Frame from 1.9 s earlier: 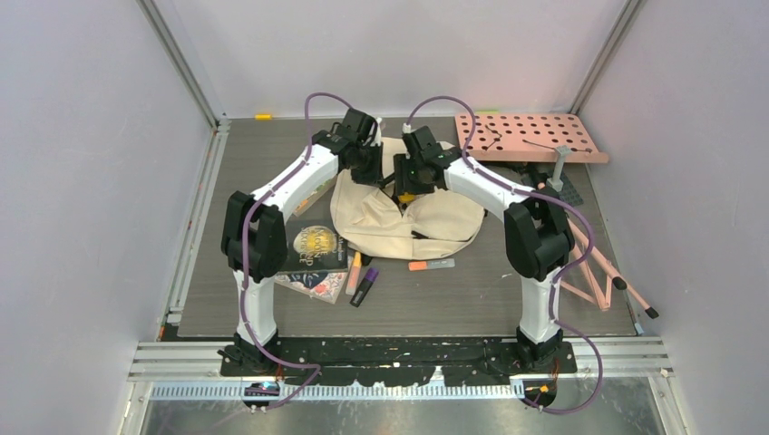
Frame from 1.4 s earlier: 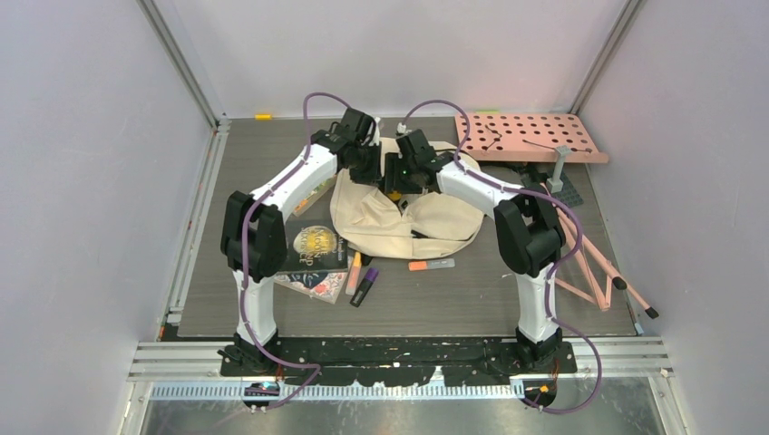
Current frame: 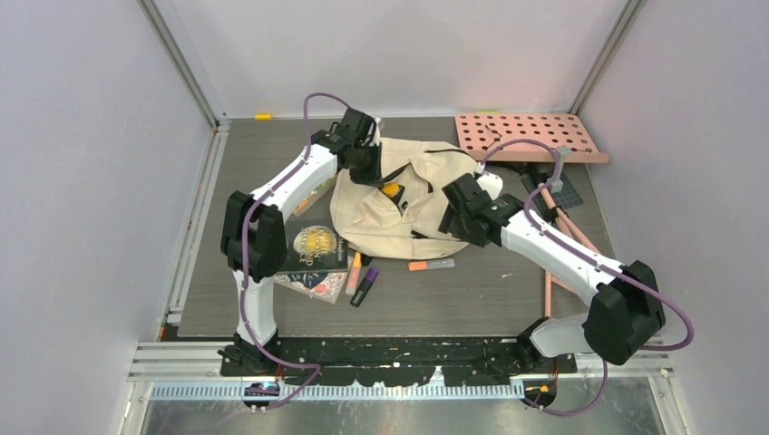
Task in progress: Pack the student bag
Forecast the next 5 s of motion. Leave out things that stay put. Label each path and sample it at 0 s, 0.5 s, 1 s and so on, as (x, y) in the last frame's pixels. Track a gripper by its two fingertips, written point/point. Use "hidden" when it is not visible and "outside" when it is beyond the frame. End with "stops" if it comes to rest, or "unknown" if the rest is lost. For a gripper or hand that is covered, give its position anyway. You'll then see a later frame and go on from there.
orange and grey highlighter: (431, 264) (431, 264) (431, 264) (429, 273) (430, 273) (436, 278) (437, 281) (445, 279) (451, 238) (437, 200) (410, 186)
robot's right gripper: (446, 228)/(468, 236) (453, 259)/(466, 274) (443, 253)/(455, 270) (441, 257)/(446, 265) (441, 256)/(445, 260) (438, 260)/(449, 263) (433, 276)/(447, 278) (436, 278)/(445, 279) (452, 232)/(461, 234) (424, 177)/(432, 180) (403, 174)/(411, 176)

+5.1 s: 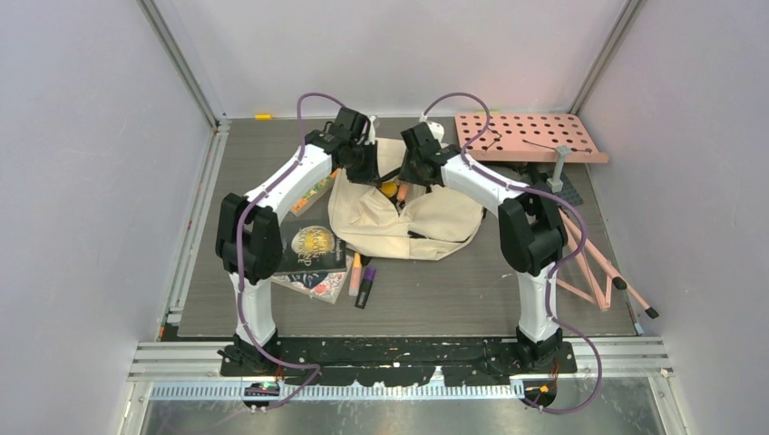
black marker with purple cap: (364, 287) (364, 287) (364, 287) (364, 287) (364, 287) (364, 287) (366, 288) (374, 287) (394, 250) (418, 193) (407, 172)
robot's right gripper: (403, 178)/(410, 180) (399, 193)/(406, 195) (396, 194)/(411, 196) (389, 182)/(408, 185) (358, 240)/(375, 240) (366, 262)/(382, 262) (363, 272)/(380, 271) (366, 273)/(375, 272) (380, 247)/(389, 245) (426, 179)/(435, 181) (406, 152)/(414, 154)

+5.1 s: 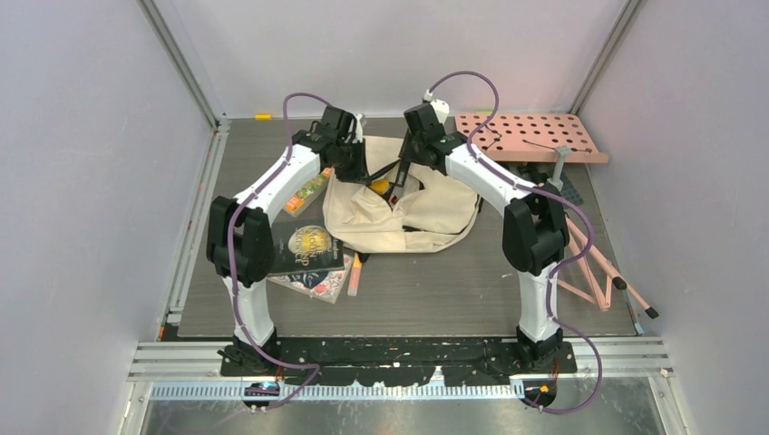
black marker with purple cap: (402, 169) (389, 181) (390, 191) (391, 195) (392, 196) (392, 196) hidden hidden (388, 187) stops
pink and orange highlighter: (354, 275) (354, 275) (353, 277) (350, 279) (350, 279) (350, 279) (350, 279) (350, 279) (350, 279) (359, 278) (379, 275)
robot's right gripper: (404, 153)/(412, 155) (389, 163)/(397, 165) (387, 182)/(396, 184) (390, 186)/(398, 189) (385, 187)/(393, 189) (385, 189)/(404, 192) (369, 198)/(389, 201) (347, 268)/(365, 263) (351, 273)/(369, 268) (348, 274)/(366, 268) (374, 270)/(389, 266)

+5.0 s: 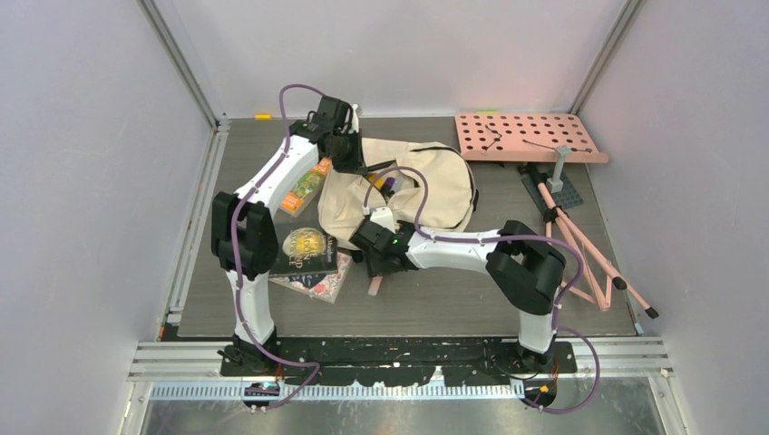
pink and orange highlighter: (379, 275) (381, 276) (382, 276) (383, 276) (400, 241) (425, 185) (404, 183) (396, 184) (390, 182) hidden hidden
robot's right gripper: (374, 270)/(389, 266) (367, 265)/(383, 261) (375, 269)/(387, 267) (378, 269)/(386, 267) (393, 247)/(402, 246) (421, 181)/(430, 184) (395, 172)/(403, 175) (394, 187)/(402, 189) (384, 180)/(392, 182) (372, 181)/(379, 183) (370, 188)/(386, 192)

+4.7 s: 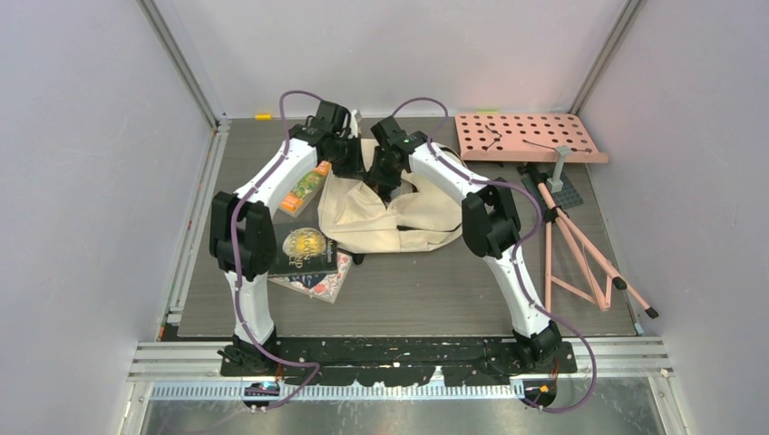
robot's left gripper: (367, 178)/(368, 178) (362, 178)/(371, 177) (348, 181)/(371, 181) (351, 190)/(361, 190) (354, 196)/(363, 196) (355, 196)/(363, 196) (362, 192)/(374, 194) (377, 211)/(393, 213) (358, 211)/(375, 212) stops
robot's right gripper: (369, 189)/(377, 191) (375, 188)/(392, 191) (386, 200)/(399, 201) (386, 204)/(394, 206) (391, 208)/(397, 210) (392, 215)/(392, 215) (397, 193)/(397, 193) (398, 193)/(402, 193) (405, 195)/(416, 196) (395, 187)/(407, 188) (392, 202)/(401, 203)

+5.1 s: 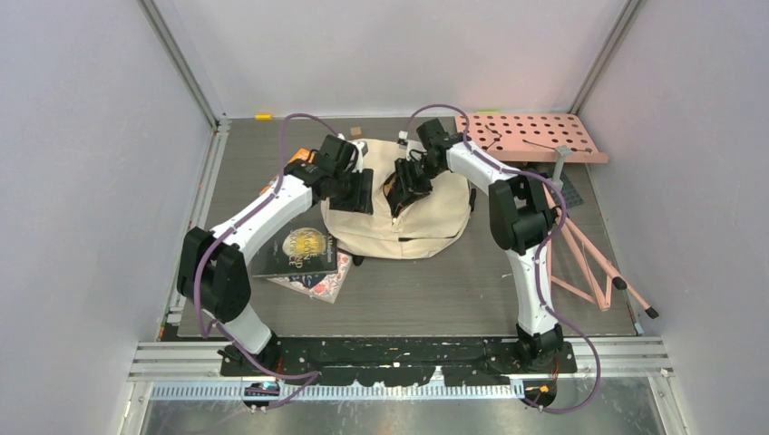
robot's left gripper: (355, 209)/(372, 211) (354, 209)/(371, 211) (358, 211)/(377, 214) (376, 221)/(399, 235) (369, 215)/(392, 231) (373, 223)/(391, 244) (378, 232)/(379, 233) (377, 234)/(377, 235) (372, 229)/(373, 230) (369, 198)/(388, 202) (375, 204)/(397, 203)
robot's right gripper: (392, 205)/(401, 205) (391, 216)/(396, 217) (394, 208)/(394, 208) (395, 198)/(395, 198) (398, 204)/(398, 204) (398, 193)/(398, 193) (399, 194)/(399, 194) (399, 185)/(399, 185) (394, 178)/(394, 178) (394, 168)/(394, 168) (395, 167)/(395, 167)

